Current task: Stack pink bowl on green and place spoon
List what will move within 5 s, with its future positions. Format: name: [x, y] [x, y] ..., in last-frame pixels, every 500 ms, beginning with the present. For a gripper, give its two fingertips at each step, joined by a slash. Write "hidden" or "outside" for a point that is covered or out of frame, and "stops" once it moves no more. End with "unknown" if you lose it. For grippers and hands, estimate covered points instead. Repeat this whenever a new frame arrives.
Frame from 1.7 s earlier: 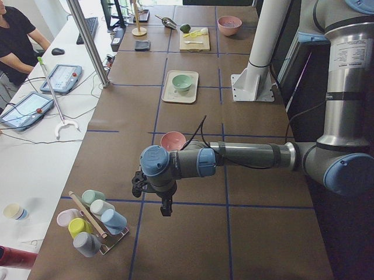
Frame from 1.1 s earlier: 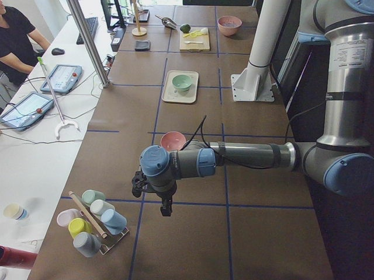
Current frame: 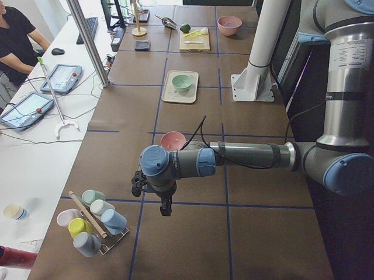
small pink bowl: [173, 142] [173, 142] [173, 142] [173, 142] [173, 142] [173, 142] [173, 142] [169, 136] [163, 125] [157, 115] [158, 101]
robot's left gripper: [169, 211]/[172, 189] [167, 207]/[170, 186] [160, 198]/[165, 177] [162, 173]/[166, 154] [165, 164]/[166, 148] [168, 162]/[167, 147] [170, 159]/[170, 145] [173, 156]/[172, 151] [173, 147]/[173, 146] [165, 134]/[165, 133] [162, 110]/[161, 109]
robot's right gripper: [192, 3]/outside [192, 3]/outside [192, 3]/outside [193, 3]/outside [192, 2]/outside [191, 2]/outside [190, 2]/outside [189, 1]/outside [188, 1]/outside [184, 4]/[185, 0] [182, 12]/[184, 9]

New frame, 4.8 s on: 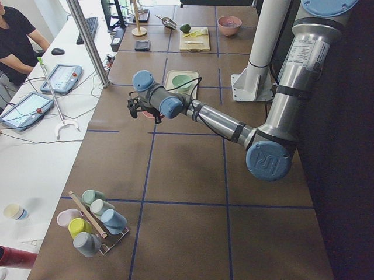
small pink bowl: [153, 109] [165, 91] [172, 82] [177, 80] [181, 79] stops
robot's left gripper: [160, 121]/[160, 120] [169, 97]/[168, 96] [181, 86]/[180, 85] [181, 84]/[181, 84] [185, 85]/[184, 85] [185, 85]/[184, 84] [185, 88]/[181, 79] [179, 89]/[174, 77] [177, 89]/[174, 77] stops
robot's right gripper: [183, 9]/[184, 5] [183, 16]/[185, 13] [184, 19]/[186, 15] [184, 19]/[186, 16] [184, 19]/[186, 16] [184, 19]/[186, 16] [184, 19]/[186, 16] [185, 26]/[188, 21] [191, 39]/[193, 33] [194, 44]/[195, 37] [194, 46]/[194, 39]

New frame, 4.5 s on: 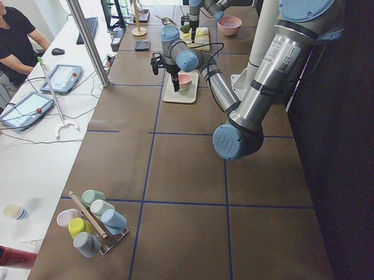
robot's left gripper: [177, 91]/[174, 79] [177, 91]/[174, 79] [177, 91]/[175, 78] [177, 90]/[174, 78] [176, 90]/[174, 77] [176, 89]/[174, 77] [176, 89]/[174, 76] [176, 88]/[173, 76] [175, 88]/[173, 75] [175, 90]/[173, 77] [176, 108]/[178, 95]

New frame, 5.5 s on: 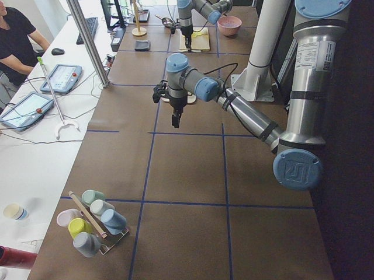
white spoon: [189, 50] hidden hidden hidden hidden hidden [188, 78] stops
robot's left gripper: [177, 128]/[181, 114] [180, 138]/[185, 123] [181, 139]/[186, 125] [181, 140]/[186, 125] [181, 140]/[186, 125] [181, 140]/[186, 125] [181, 142]/[185, 127] [177, 155]/[182, 139] [175, 168]/[181, 152] [174, 179]/[180, 161] [173, 182]/[179, 165]
robot's right gripper: [190, 54]/[191, 53] [191, 68]/[192, 67] [190, 74]/[190, 73] [190, 74]/[190, 74] [190, 74]/[190, 73] [188, 74]/[190, 67] [183, 66]/[186, 58] [181, 45]/[183, 39] [182, 30]/[181, 23] [186, 13]/[184, 7] [191, 6]/[188, 1]

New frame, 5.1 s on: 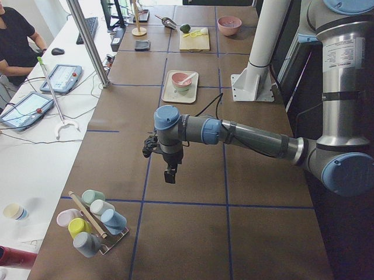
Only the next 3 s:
robot's left gripper: [173, 182]/[179, 165] [173, 195]/[180, 176] [176, 212]/[182, 191] [176, 213]/[181, 191] stops

